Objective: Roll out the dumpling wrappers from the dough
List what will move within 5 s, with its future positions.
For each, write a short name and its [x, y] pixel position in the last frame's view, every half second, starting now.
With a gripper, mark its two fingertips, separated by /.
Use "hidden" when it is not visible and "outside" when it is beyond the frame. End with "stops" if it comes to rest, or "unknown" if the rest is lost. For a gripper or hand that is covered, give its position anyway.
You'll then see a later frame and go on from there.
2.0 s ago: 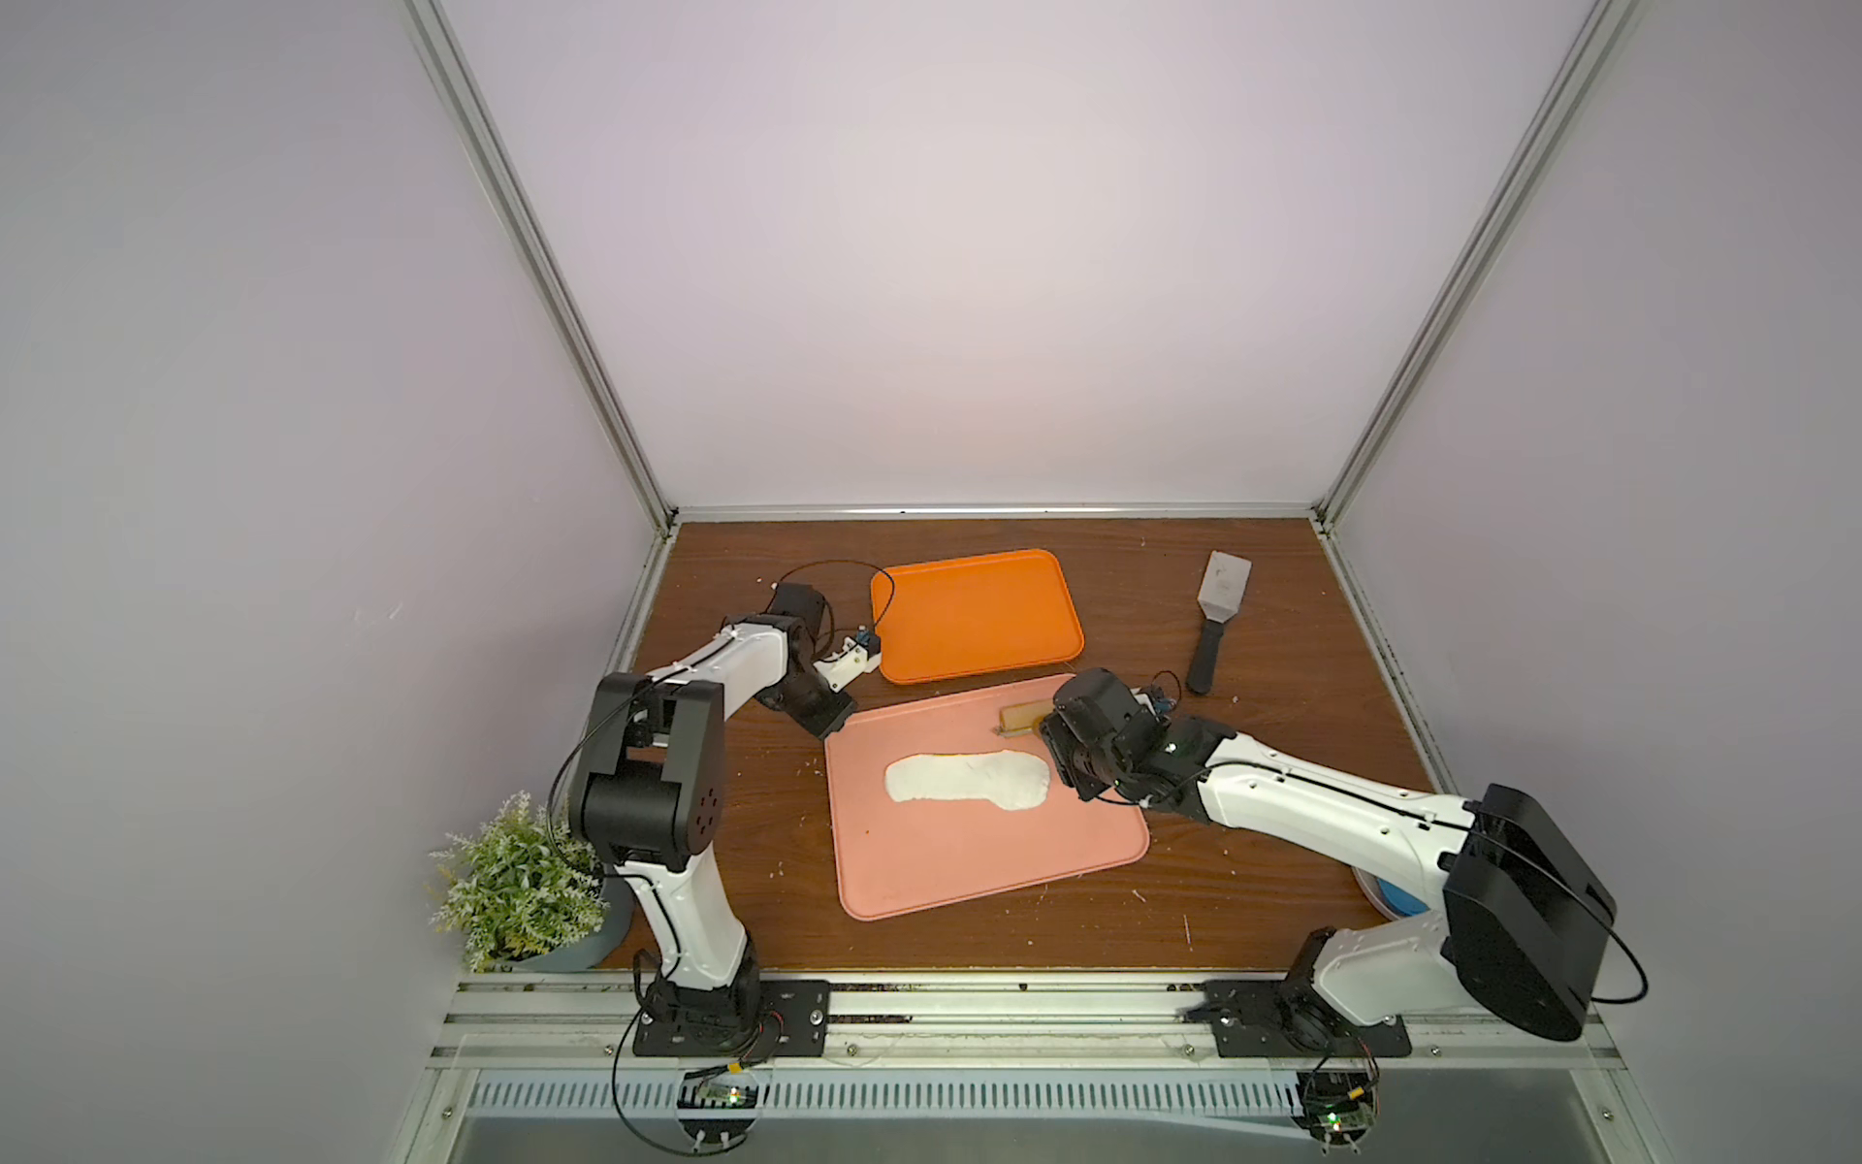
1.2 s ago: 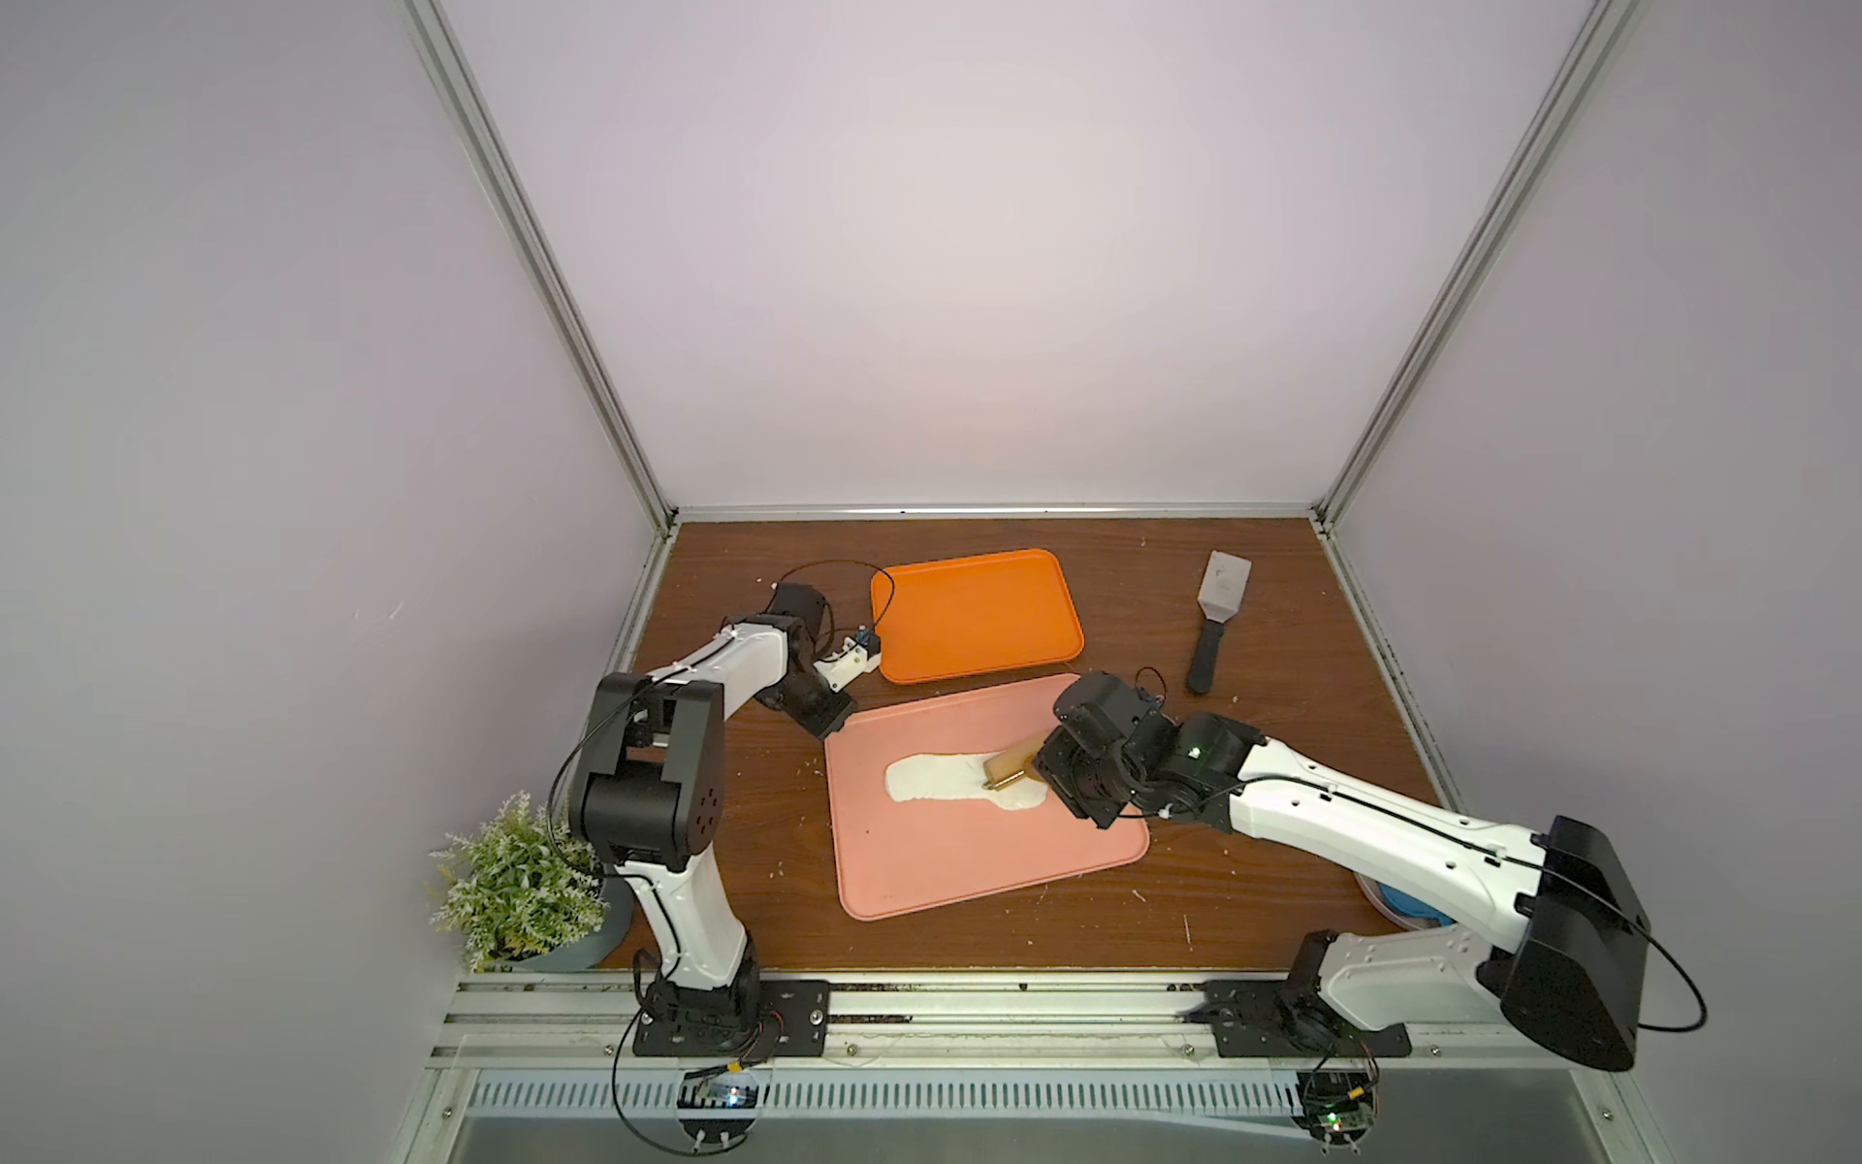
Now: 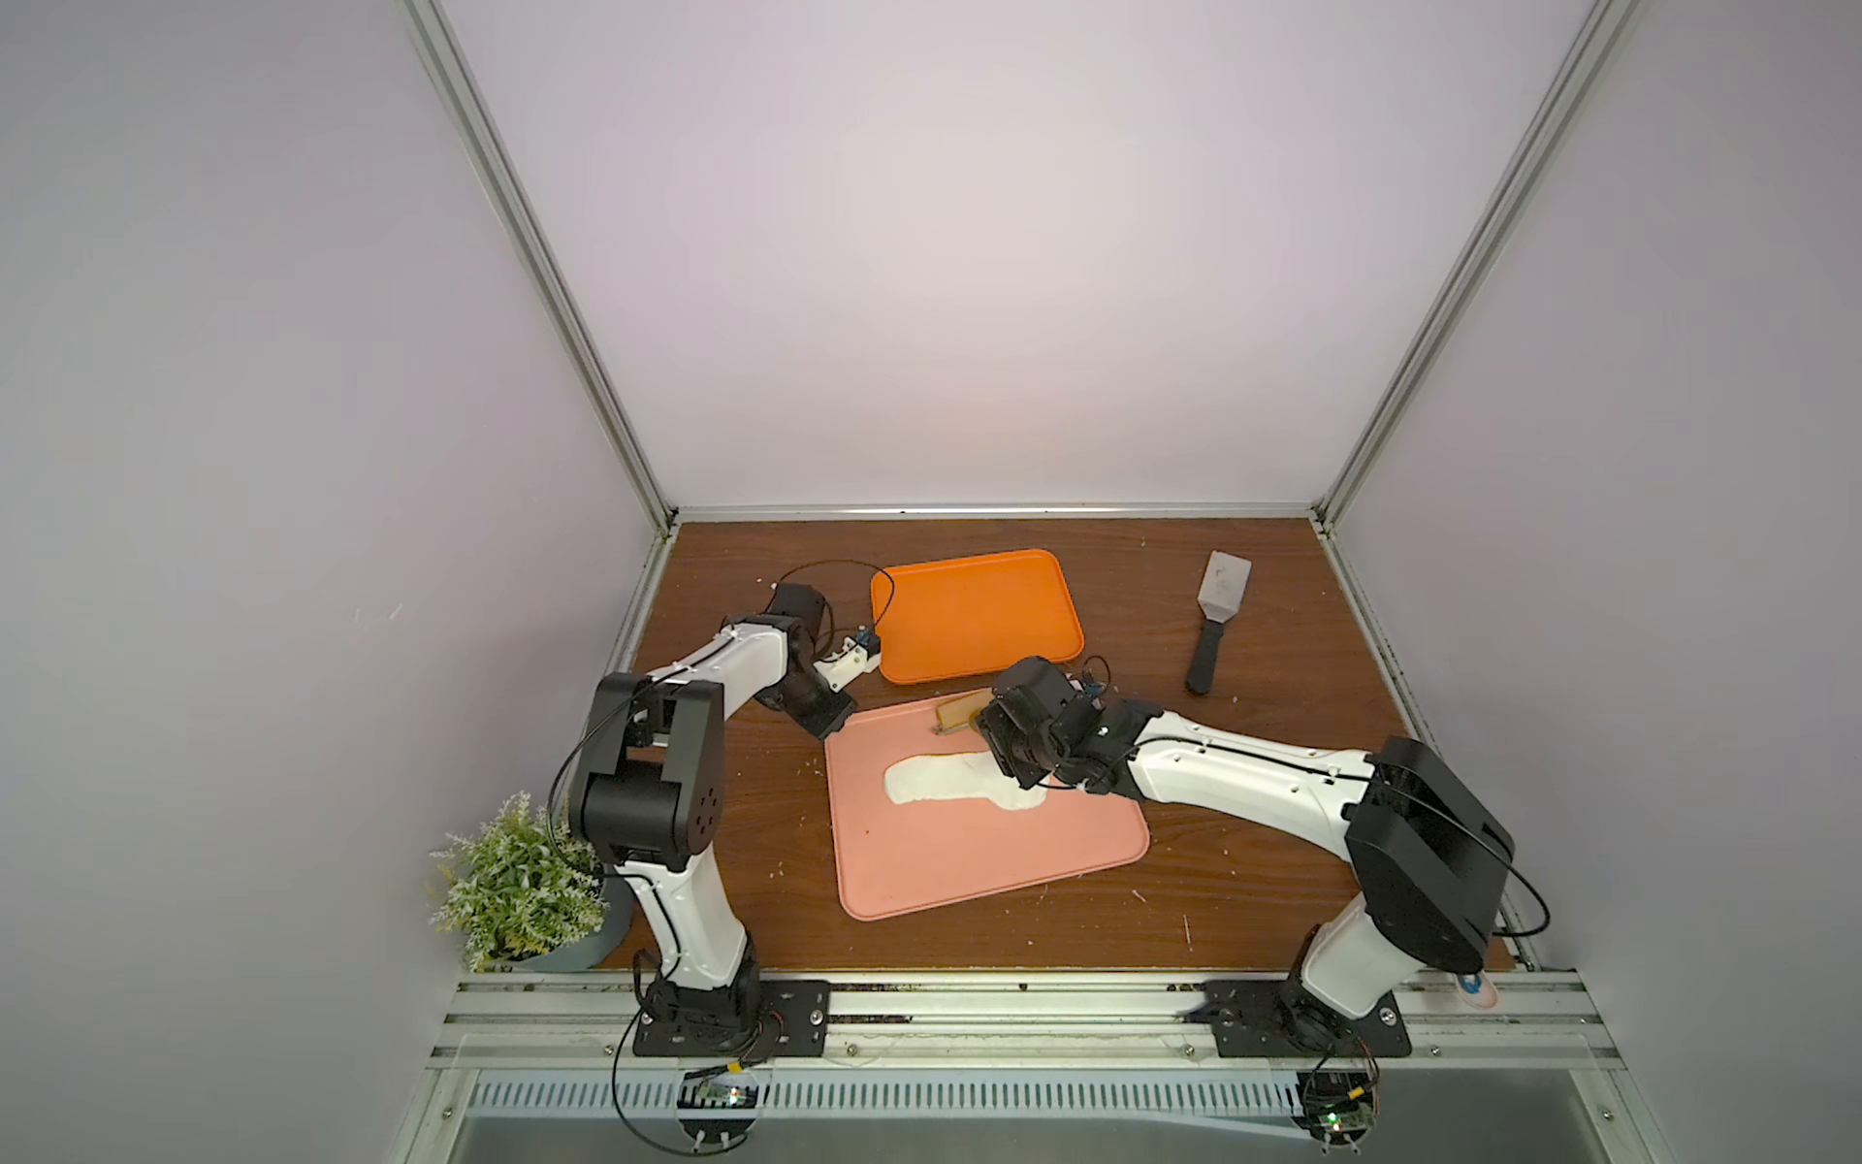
wooden dough roller: [983, 725] [1021, 742] [975, 757] [964, 772] [980, 789] [998, 807] [1022, 828] [1027, 806] [1031, 784] [1046, 790] [1061, 806]
robot's right gripper: [985, 741]/[995, 758] [1015, 738]/[1028, 754] [982, 756]/[998, 768] [961, 774]/[977, 786] [984, 803]/[1000, 817] [1011, 828]/[1027, 841] [1043, 856]/[1060, 869] [1011, 791]/[1030, 802] [1021, 779]/[1037, 792] [1081, 828]/[1094, 846] [1058, 798]/[1074, 812]

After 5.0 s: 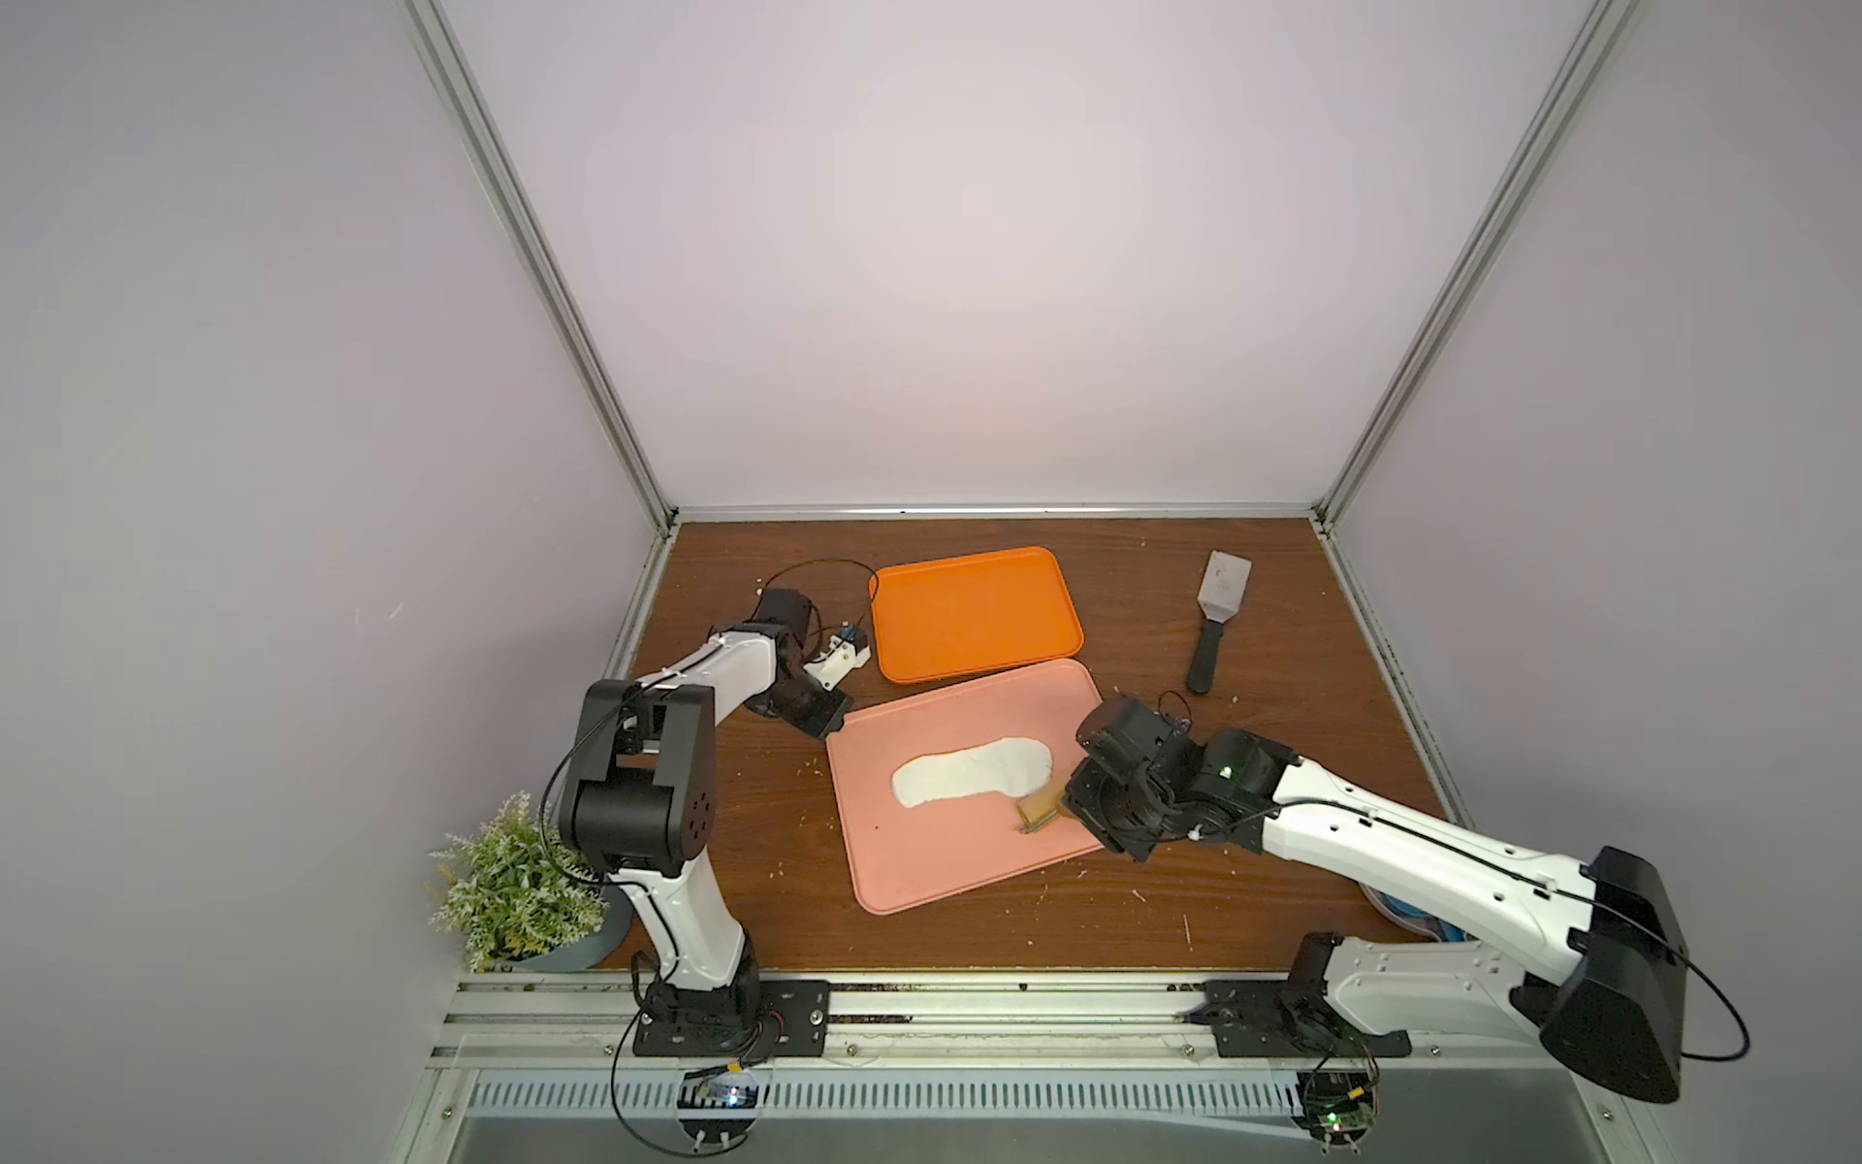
wooden dough roller: [1065, 809] [1004, 757] [1021, 777] [1044, 800] [1047, 797] [989, 757] [1006, 783] [1048, 813] [1029, 803] [998, 803] [966, 803]
robot's right gripper: [1063, 803]/[1080, 818] [999, 754]/[1015, 768] [1028, 798]/[1042, 813] [1052, 822]/[1065, 838] [1041, 794]/[1058, 808] [987, 753]/[1002, 766] [1017, 806]/[1032, 819] [1066, 839]/[1080, 855] [979, 766]/[997, 776] [933, 784]/[951, 792] [973, 820]/[990, 829]

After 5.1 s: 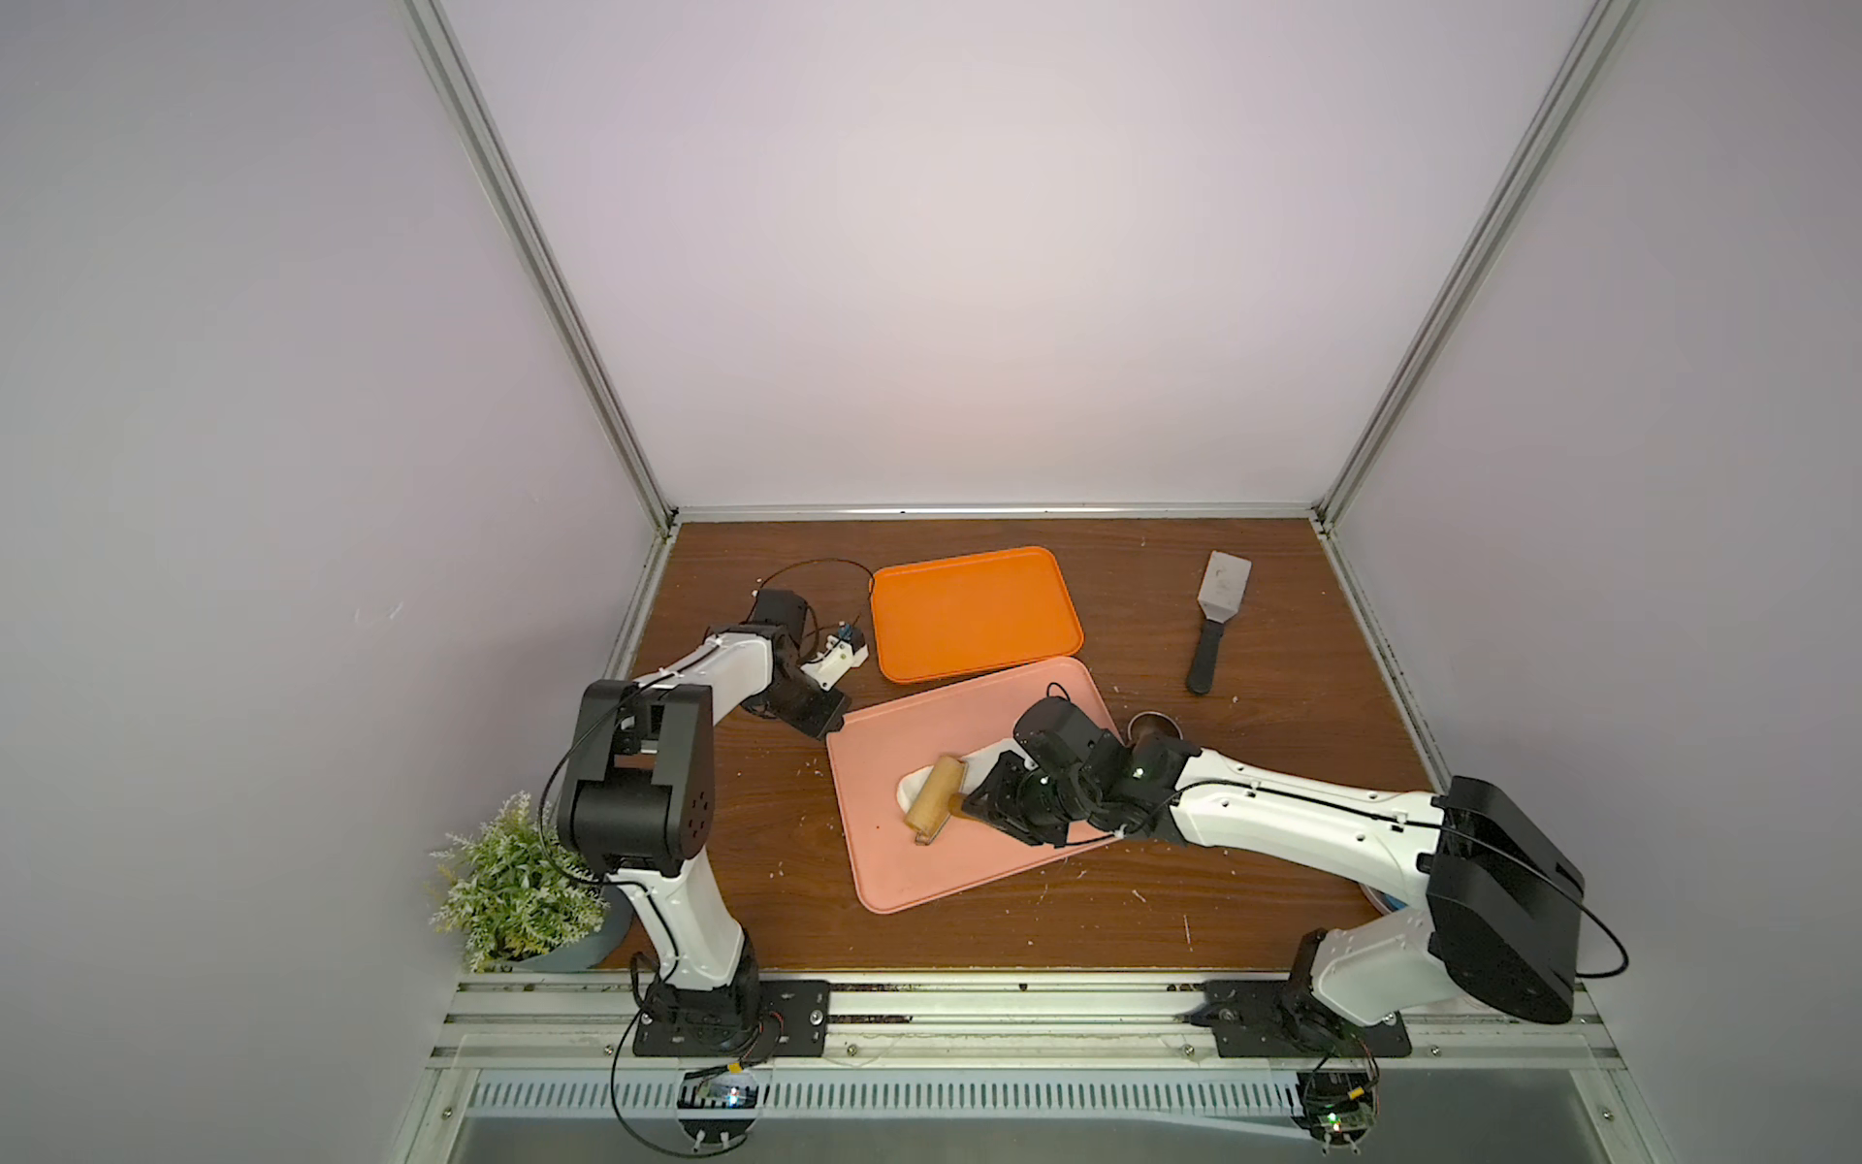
wooden dough roller: [960, 803] [972, 802] [992, 791] [1016, 758] [1038, 780] [1060, 788] [1059, 782] [1044, 780] [1079, 806] [1021, 754] [1013, 768]
robot's right gripper: [976, 824]/[993, 832] [992, 829]/[1008, 837] [975, 784]/[994, 790] [1018, 764]/[1036, 773] [1042, 801]/[1058, 812] [1067, 800]/[1083, 813] [1036, 757]/[1052, 770] [1052, 799]/[1064, 815] [1085, 820]/[1098, 837] [1007, 740]/[1024, 750] [1022, 776]/[1037, 785]

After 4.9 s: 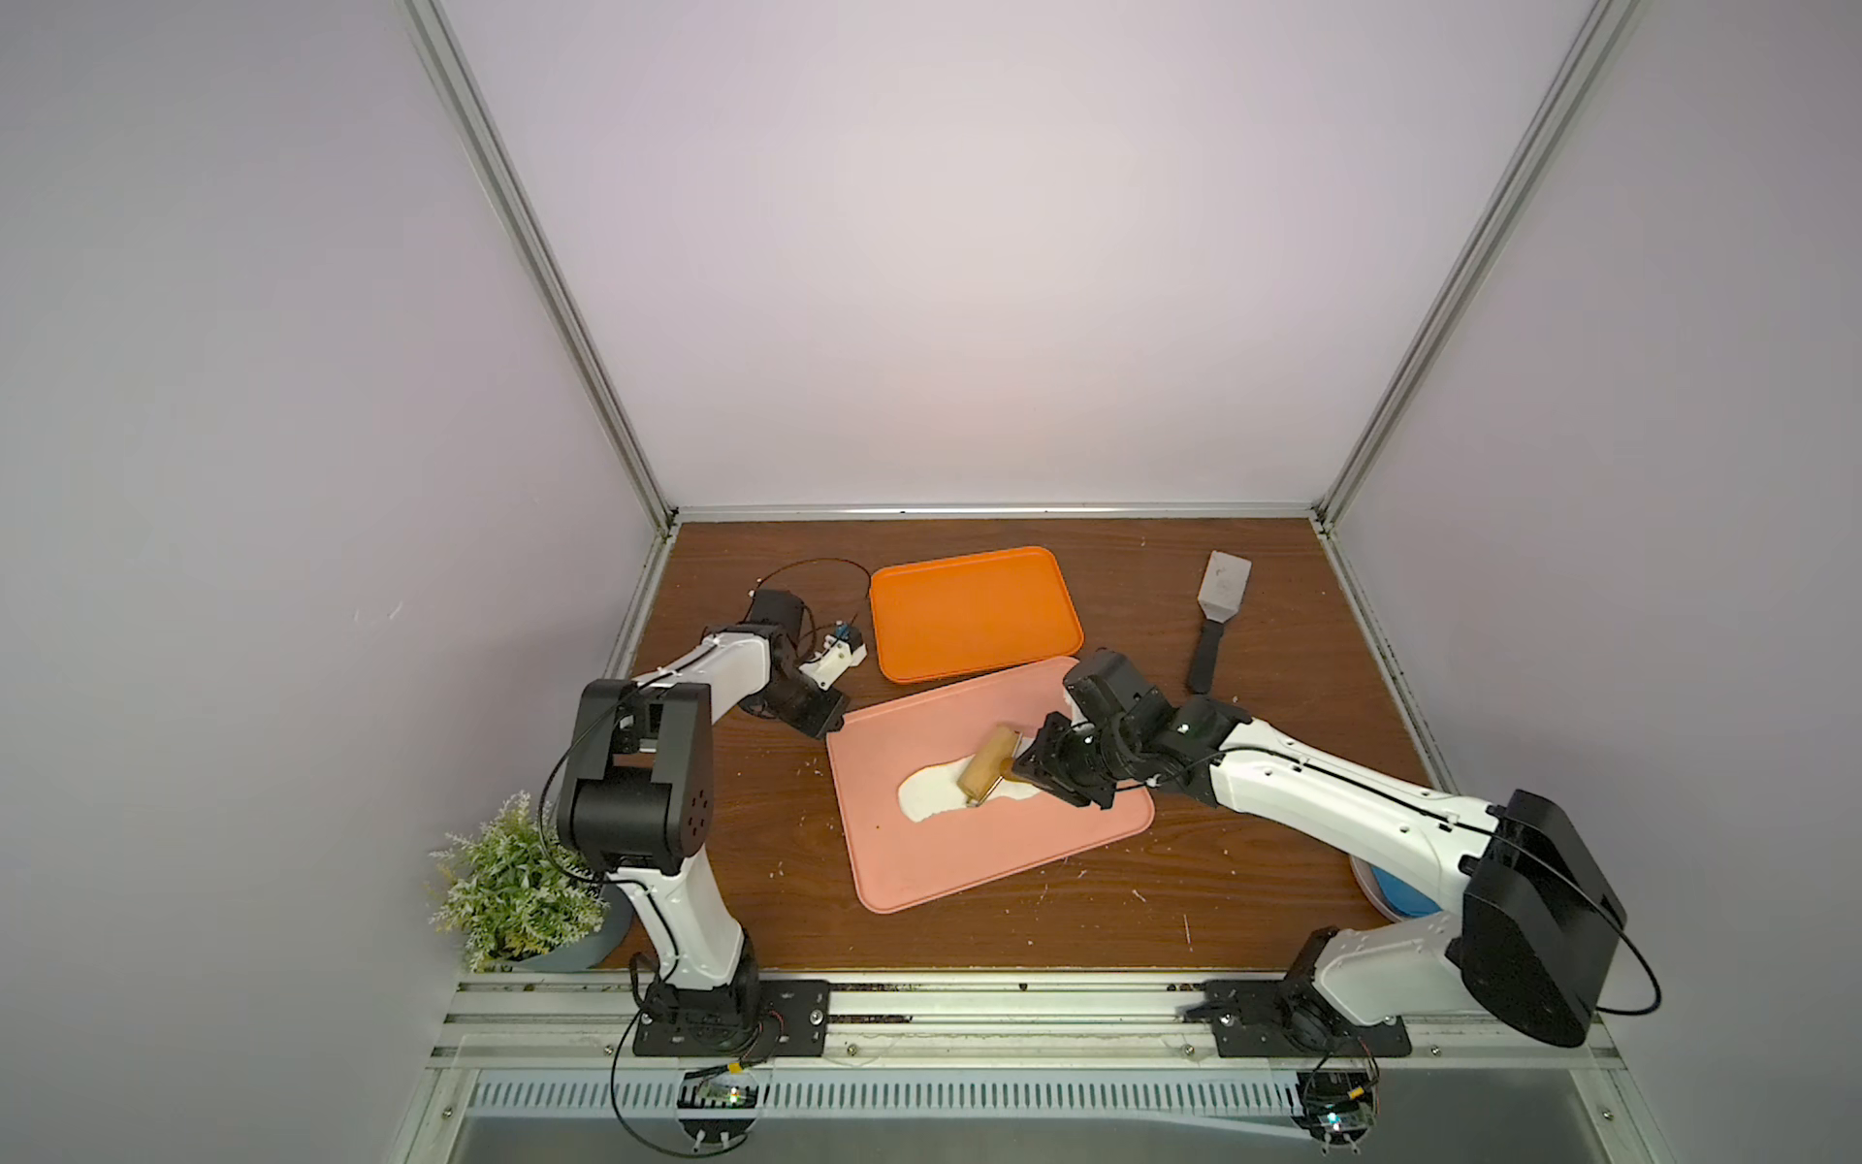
wooden dough roller: [1010, 765] [1027, 777] [1039, 781] [1057, 786] [1064, 776] [1063, 754] [1059, 741] [1046, 765] [1024, 739] [1036, 739] [1015, 743]
white dough: [975, 780] [978, 780] [980, 782] [981, 783] [981, 783] [981, 783] [980, 782] [978, 780] [960, 748] stops
robot's right gripper: [1016, 772]/[1032, 781] [1047, 795]/[1061, 805] [1063, 798]/[1078, 808] [1076, 805]/[1092, 816] [1099, 805]/[1115, 816] [1105, 779]/[1123, 788] [1061, 732]/[1078, 739] [1052, 770]/[1068, 779] [1032, 760]/[1047, 770] [1031, 736]/[1047, 744] [1007, 733]/[1024, 740]

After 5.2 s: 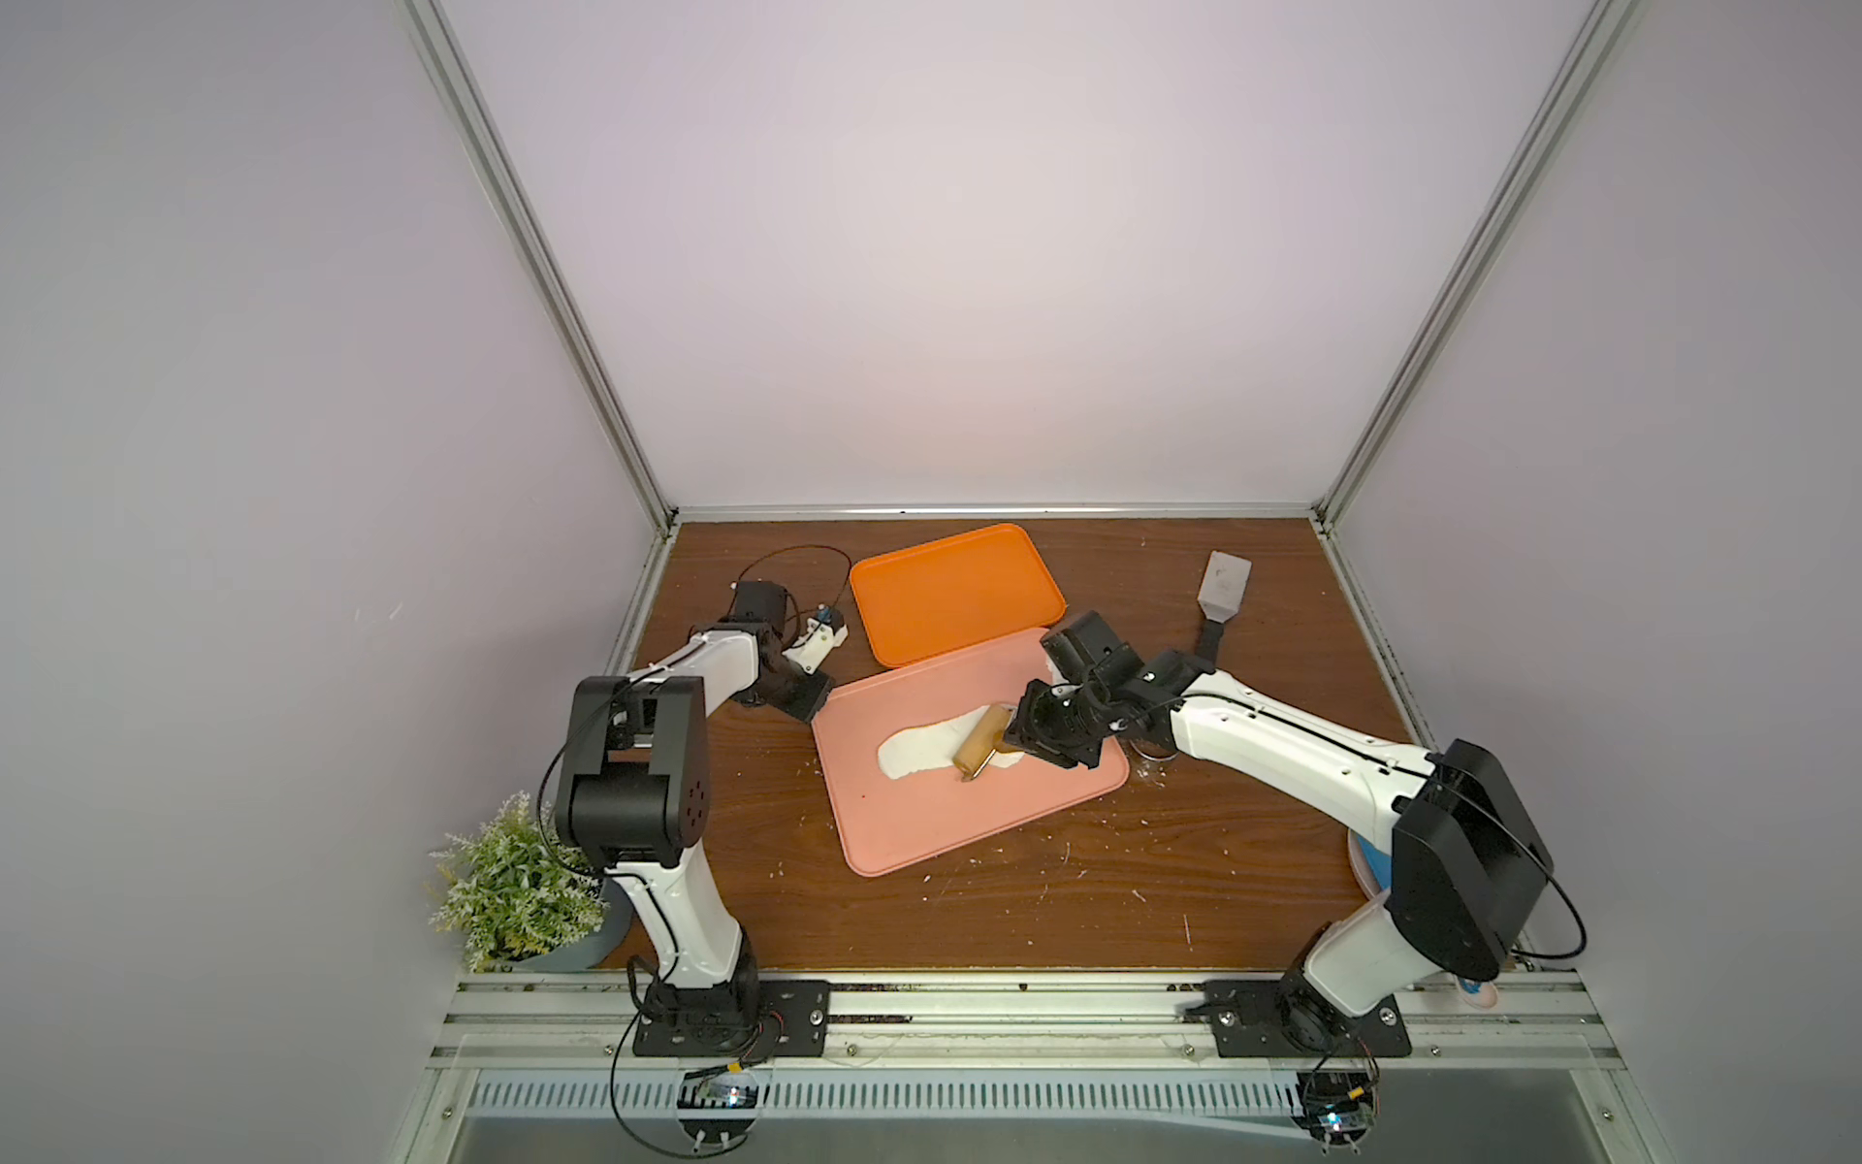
wooden dough roller: [1007, 745] [1012, 754] [1047, 771] [1036, 751] [948, 741] [965, 755] [1007, 775] [994, 751] [969, 732] [975, 745] [991, 771]
robot's right gripper: [1008, 738]/[1025, 745] [1034, 768]/[1049, 777] [1066, 783]/[1081, 793] [1032, 749]/[1049, 758] [937, 731]/[954, 738] [988, 770]/[1003, 779] [1020, 785]/[1036, 794] [991, 739]/[1009, 746] [969, 728]/[985, 740] [948, 724]/[962, 739] [997, 784]/[1009, 802]

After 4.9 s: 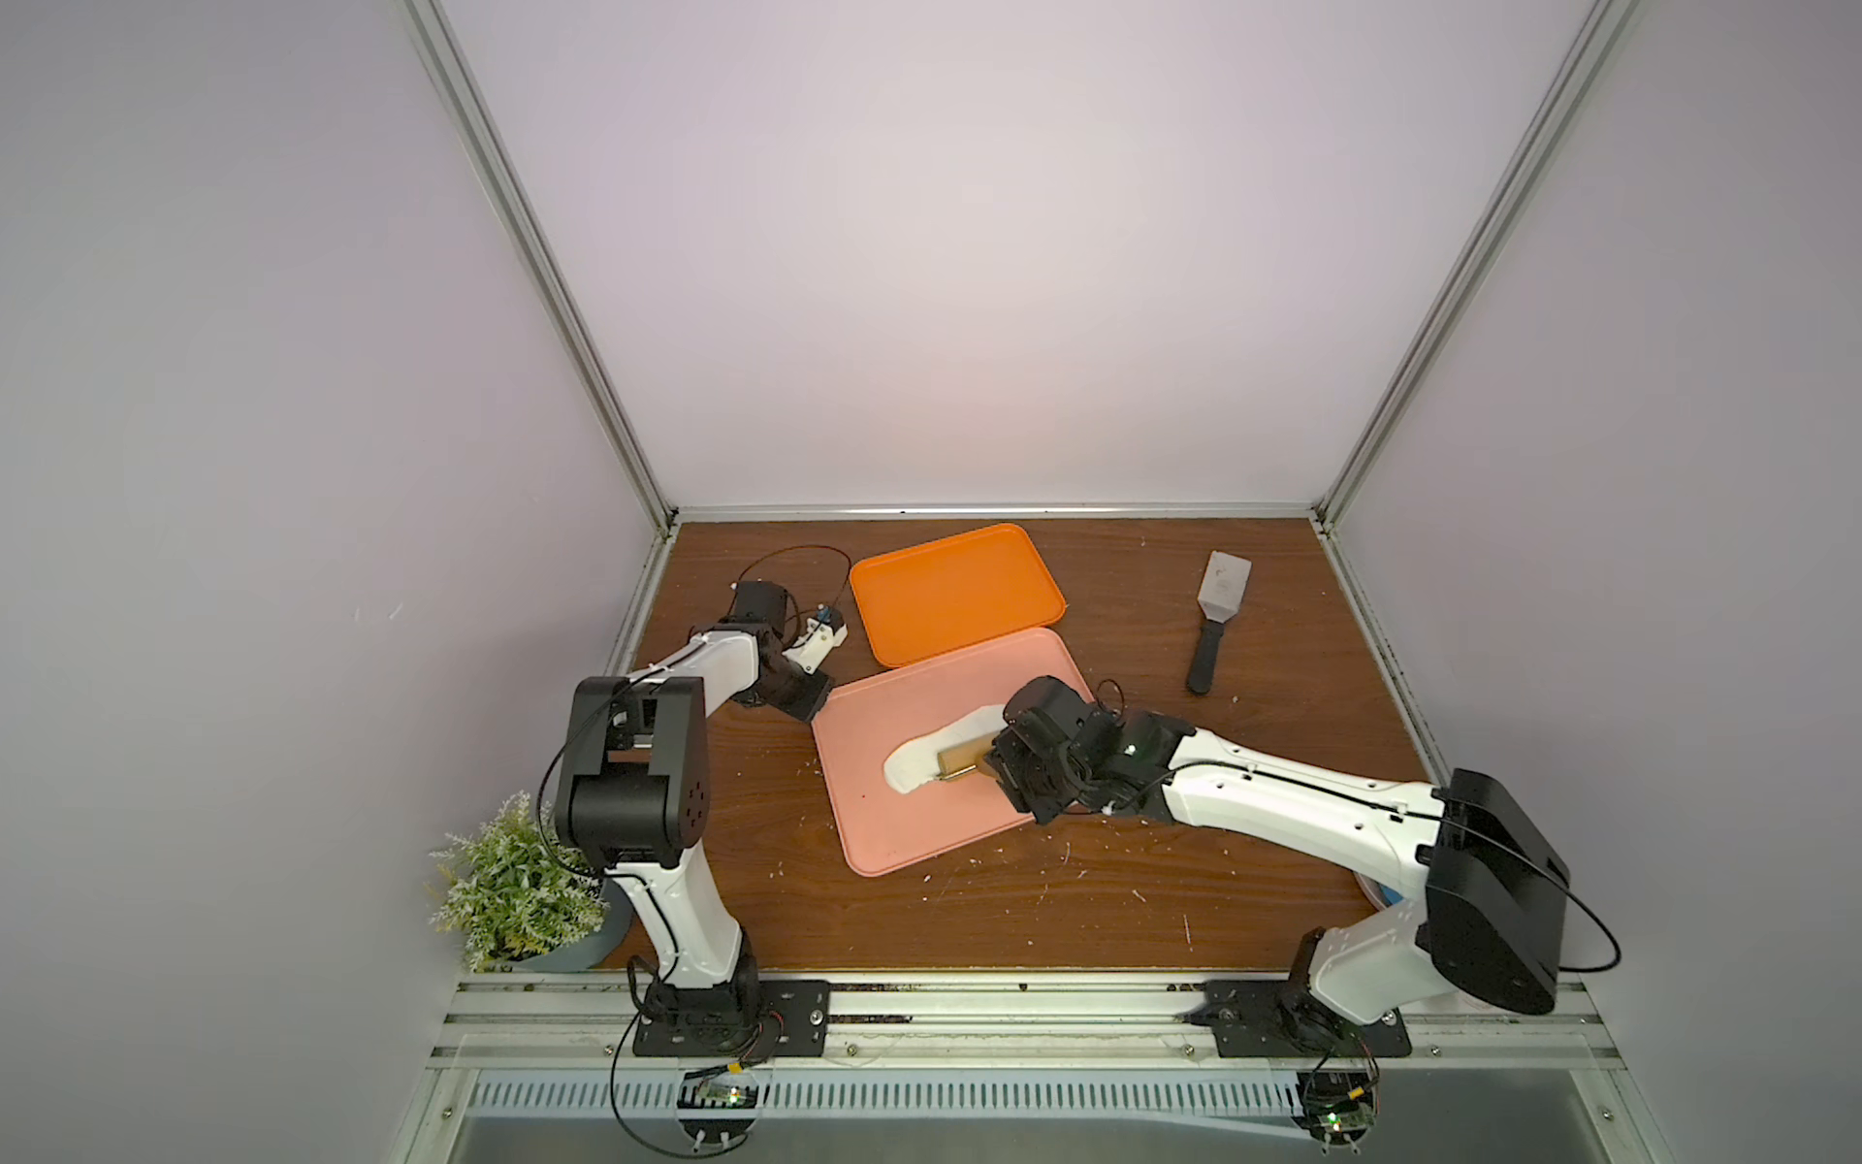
wooden dough roller: [986, 765] [1010, 794] [968, 747] [967, 754] [974, 771] [979, 795] [975, 801] [962, 759] [963, 752] [976, 772] [992, 800]
robot's right gripper: [990, 775]/[1002, 793] [1008, 787]/[1020, 806] [947, 724]/[961, 740] [964, 763]/[976, 779] [973, 788]/[984, 805] [981, 825]/[993, 843] [979, 810]/[992, 828] [953, 730]/[965, 746] [965, 765]/[975, 783] [979, 790]/[988, 808] [998, 825]/[1008, 844]

